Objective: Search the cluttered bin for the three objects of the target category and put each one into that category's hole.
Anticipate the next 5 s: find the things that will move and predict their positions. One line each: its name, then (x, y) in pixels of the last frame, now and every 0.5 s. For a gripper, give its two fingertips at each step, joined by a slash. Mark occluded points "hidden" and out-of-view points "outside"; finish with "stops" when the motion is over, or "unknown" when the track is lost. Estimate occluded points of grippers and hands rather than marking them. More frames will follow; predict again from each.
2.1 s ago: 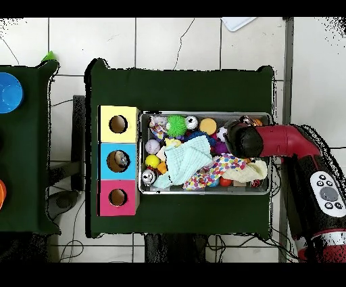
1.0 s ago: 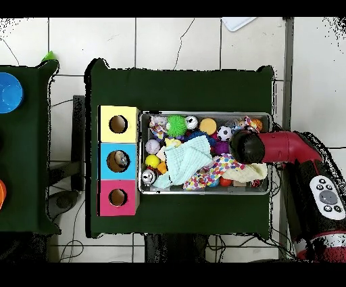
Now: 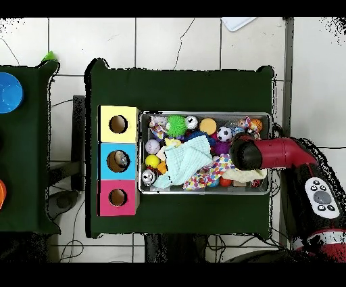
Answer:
crumpled clear plastic bottle: (239, 127) (239, 127) (238, 127) (235, 127) (233, 126) (228, 126) (215, 128) (190, 138) (170, 149) (158, 159) (145, 173)
small soccer ball: (224, 134) (224, 135) (223, 134) (223, 133) (223, 129) (225, 126) stops
gripper: (241, 139)/(248, 131) (243, 138)/(248, 133) (242, 139)/(246, 133) (241, 139)/(246, 134) (240, 139)/(245, 135) (236, 139)/(241, 134) (219, 145)/(224, 140) (197, 155)/(202, 150) (178, 167)/(184, 162) (166, 179)/(172, 174) (149, 193)/(155, 188)

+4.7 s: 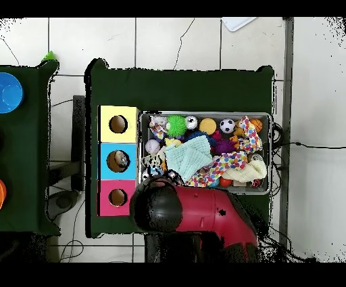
crumpled clear plastic bottle: (153, 164) (140, 179) (132, 189) (124, 193) (117, 193) (112, 185) (109, 169) (106, 153) (114, 153) (120, 154) (122, 157)
gripper: (161, 182)/(167, 177) (145, 197)/(151, 192) (138, 208)/(143, 203) (130, 210)/(136, 205) (119, 209)/(125, 205) (115, 199)/(121, 195) (110, 181)/(117, 177) (110, 169)/(117, 166) (117, 169)/(124, 166) (124, 169)/(130, 165) (126, 174)/(132, 170)

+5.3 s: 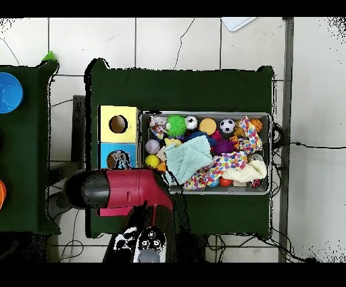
gripper: (126, 177)/(132, 174) (126, 182)/(132, 179) (122, 183)/(127, 180) (116, 182)/(125, 177) (114, 177)/(125, 172) (115, 174)/(126, 169) (133, 160)/(145, 156) (160, 145)/(173, 143) (188, 140)/(201, 139) (217, 138)/(230, 137) (230, 147)/(242, 146)

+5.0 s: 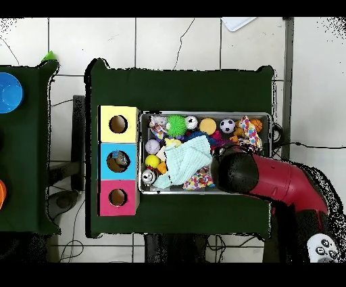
gripper: (230, 147)/(242, 146) (228, 154)/(239, 152) (228, 160)/(239, 157) (241, 163)/(252, 160) (251, 164)/(262, 161) (249, 164)/(260, 162) (244, 162)/(254, 159) (243, 162)/(253, 159) (241, 161)/(250, 156) stops

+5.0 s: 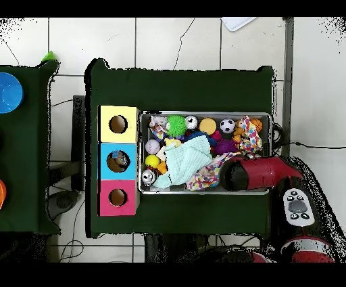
gripper: (242, 161)/(251, 156) (251, 166)/(261, 162) (260, 175)/(271, 170) (260, 176)/(271, 172) (251, 181)/(261, 177) (238, 186)/(248, 183) (234, 188)/(244, 184) (237, 184)/(248, 180) (238, 177)/(248, 173) (237, 174)/(247, 170) (239, 171)/(250, 167)

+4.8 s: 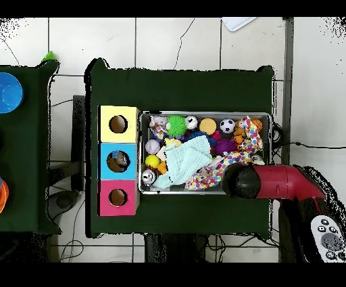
polka dot cloth: (219, 170) (219, 170) (219, 170) (219, 170) (219, 170) (219, 170) (220, 172) (222, 175) (224, 175) (226, 175) (222, 172)
gripper: (237, 172)/(247, 168) (244, 171)/(255, 167) (251, 168)/(262, 165) (250, 171)/(260, 168) (247, 174)/(257, 170) (243, 175)/(253, 170) (245, 177)/(253, 171) (250, 175)/(258, 170) (254, 172)/(259, 169) (260, 171)/(260, 171) (251, 171)/(251, 171)

